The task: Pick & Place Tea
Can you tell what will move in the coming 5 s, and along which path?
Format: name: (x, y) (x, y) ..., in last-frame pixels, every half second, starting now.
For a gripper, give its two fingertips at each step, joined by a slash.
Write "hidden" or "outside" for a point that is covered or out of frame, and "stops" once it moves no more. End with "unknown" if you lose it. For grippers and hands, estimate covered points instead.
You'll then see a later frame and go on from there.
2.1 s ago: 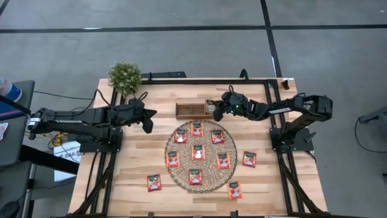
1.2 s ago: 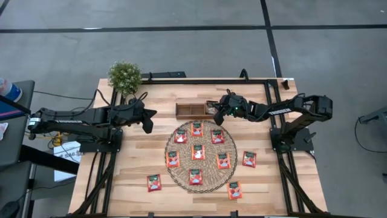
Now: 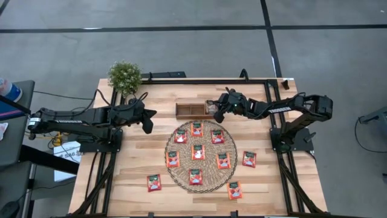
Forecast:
robot's left gripper: (157, 111)/(157, 111) (157, 111)/(157, 111) (157, 111)/(157, 111) (157, 111)/(157, 111) (156, 111)/(157, 111) (156, 111)/(156, 111) (156, 113)/(156, 113) (158, 116)/(158, 116) (160, 120)/(160, 120) stops
robot's right gripper: (212, 102)/(213, 102) (212, 103)/(213, 101) (210, 98)/(210, 98) (209, 99)/(209, 99) (211, 102)/(211, 102) (212, 102)/(212, 102) (219, 106)/(219, 106) (246, 132)/(246, 132) (250, 148)/(251, 144) (253, 154)/(255, 148) (253, 157)/(254, 152)

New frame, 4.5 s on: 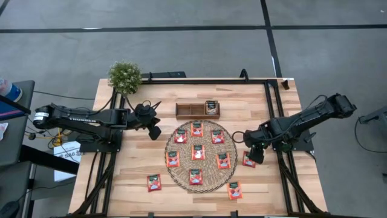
robot's left gripper: (161, 120)/(161, 120) (161, 120)/(161, 120) (161, 120)/(161, 120) (161, 120)/(161, 120) (164, 125)/(164, 125) (175, 119)/(175, 119) (176, 111)/(176, 111) (180, 110)/(181, 113) (189, 108)/(191, 112) (189, 105)/(192, 109) (189, 104)/(192, 108)
robot's right gripper: (253, 154)/(255, 148) (253, 157)/(254, 152) (253, 158)/(254, 153) (253, 156)/(253, 155) (250, 151)/(250, 151) (234, 135)/(234, 135) (209, 117)/(209, 117) (196, 110)/(196, 110) stops

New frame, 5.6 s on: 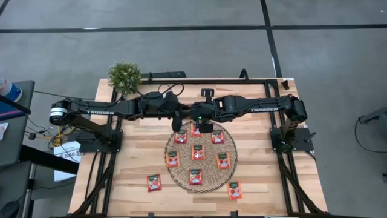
red tea packet: hidden hidden hidden hidden hidden hidden hidden hidden (201, 110) (203, 107) (197, 102)
robot's left gripper: (191, 107)/(192, 112) (187, 104)/(190, 110) (189, 104)/(191, 109) (188, 103)/(190, 108) (189, 104)/(191, 109) (189, 105)/(191, 108) (190, 106)/(190, 106) (190, 106)/(190, 106) (191, 105)/(191, 105) (198, 100)/(198, 100) (195, 98)/(195, 98)
robot's right gripper: (198, 108)/(198, 108) (199, 108)/(199, 108) (199, 109)/(199, 109) (199, 109)/(199, 109) (197, 108)/(197, 108) (197, 108)/(197, 108) (197, 108)/(197, 108) (197, 108)/(197, 107) (209, 106)/(210, 98) (225, 109)/(226, 102) (232, 116)/(234, 112)

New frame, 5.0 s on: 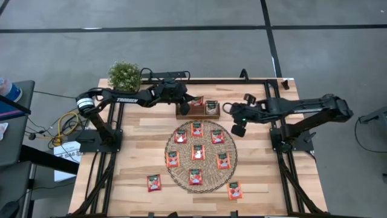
robot's left gripper: (195, 98)/(195, 98) (195, 97)/(195, 97) (195, 99)/(195, 99) (195, 97)/(195, 97) (196, 100)/(196, 100) (196, 100)/(196, 100) (196, 102)/(196, 102) (196, 102)/(196, 102) (196, 101)/(197, 103) (196, 96)/(198, 101) (175, 113)/(177, 119)
robot's right gripper: (232, 116)/(234, 112) (241, 116)/(243, 112) (242, 115)/(244, 111) (240, 114)/(242, 111) (240, 114)/(242, 110) (240, 114)/(242, 110) (240, 114)/(242, 110) (240, 114)/(242, 110) (240, 114)/(242, 110) (240, 114)/(242, 110) (226, 125)/(227, 121)

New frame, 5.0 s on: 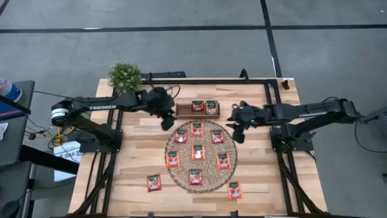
red tea packet: (217, 137) (217, 137) (217, 137) (217, 137) (217, 137) (218, 137) (218, 136) (216, 133) (208, 123) (200, 111) (197, 105)
robot's left gripper: (175, 113)/(177, 119) (168, 124)/(170, 129) (169, 118)/(171, 124) (159, 115)/(161, 120) stops
robot's right gripper: (226, 125)/(227, 121) (218, 134)/(219, 130) (221, 133)/(221, 129) (222, 132)/(223, 128) (218, 133)/(218, 129) (221, 132)/(221, 130) (221, 131)/(221, 131) (220, 130)/(220, 130) (215, 122)/(215, 122) (205, 103)/(205, 103) (204, 102)/(204, 102)

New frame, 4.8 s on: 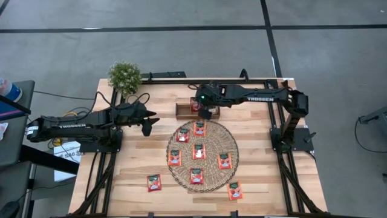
robot's left gripper: (157, 113)/(160, 118) (157, 113)/(160, 118) (157, 113)/(160, 118) (157, 113)/(160, 118) (157, 113)/(160, 118) (158, 112)/(160, 117) (159, 115)/(161, 120) (172, 116)/(174, 122) (179, 121)/(181, 127) (181, 126)/(182, 132) (181, 126)/(182, 132)
robot's right gripper: (203, 100)/(203, 100) (203, 102)/(203, 102) (204, 103)/(204, 103) (204, 103)/(204, 103) (204, 104)/(204, 103) (208, 102)/(209, 97) (230, 104)/(232, 100) (240, 111)/(243, 108) (233, 117)/(235, 114) (235, 115)/(236, 112) (237, 116)/(238, 114)

